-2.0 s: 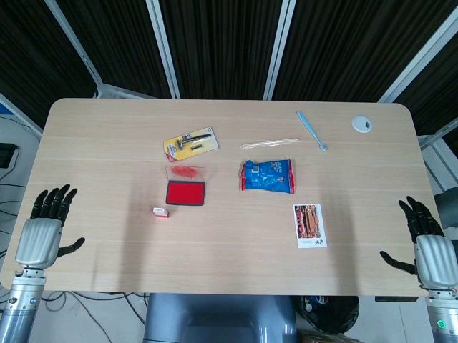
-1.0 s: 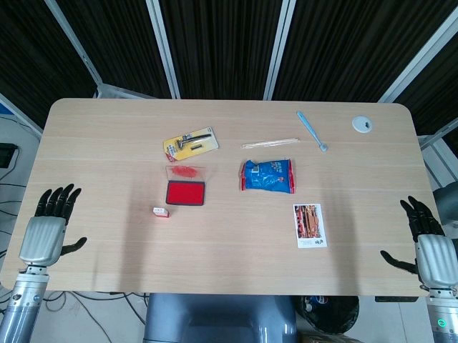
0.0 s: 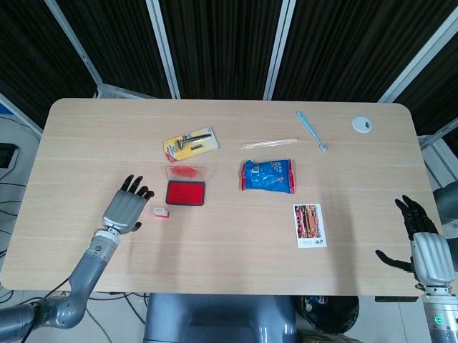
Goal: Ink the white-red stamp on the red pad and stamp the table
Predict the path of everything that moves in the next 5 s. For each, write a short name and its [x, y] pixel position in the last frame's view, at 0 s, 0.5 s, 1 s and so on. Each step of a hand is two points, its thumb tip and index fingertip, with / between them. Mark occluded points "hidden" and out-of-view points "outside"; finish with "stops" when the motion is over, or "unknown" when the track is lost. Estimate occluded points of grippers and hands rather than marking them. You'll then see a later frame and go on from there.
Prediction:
white-red stamp: [161, 212] [161, 212] [161, 212] [161, 212] [161, 212] [161, 212] [164, 200] [173, 192] [177, 190] [179, 194] hidden
left robot hand: [140, 224]/[152, 194] [151, 221]/[161, 196] [157, 218]/[165, 198] [158, 217]/[166, 199] [160, 217]/[166, 203] [160, 216]/[165, 206] [163, 204]/[169, 194] [172, 196]/[178, 186] [175, 194]/[182, 184] [177, 198]/[183, 189] [178, 199]/[184, 190]

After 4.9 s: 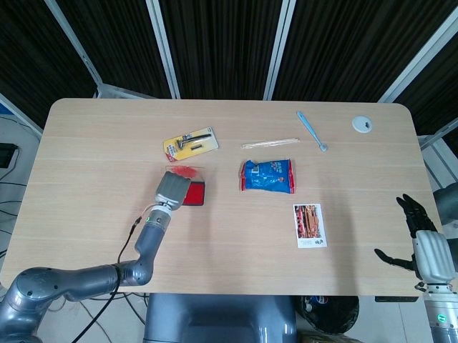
white-red stamp: hidden hidden hidden hidden [180, 194] [175, 193] [160, 207] [160, 212] stops
left robot hand: [178, 199]/[184, 190] [179, 199]/[185, 190] [179, 199]/[185, 191] [179, 199]/[185, 191] [178, 198]/[185, 189] [173, 197]/[180, 188] [158, 210]/[165, 201] [157, 216]/[164, 207] [157, 217]/[163, 207] [157, 217]/[164, 206] [155, 218]/[165, 201]

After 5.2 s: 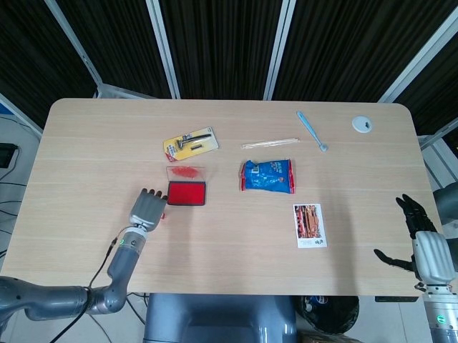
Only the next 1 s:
left robot hand: [155, 218]/[166, 198] [149, 221]/[165, 186] [113, 224]/[119, 175]

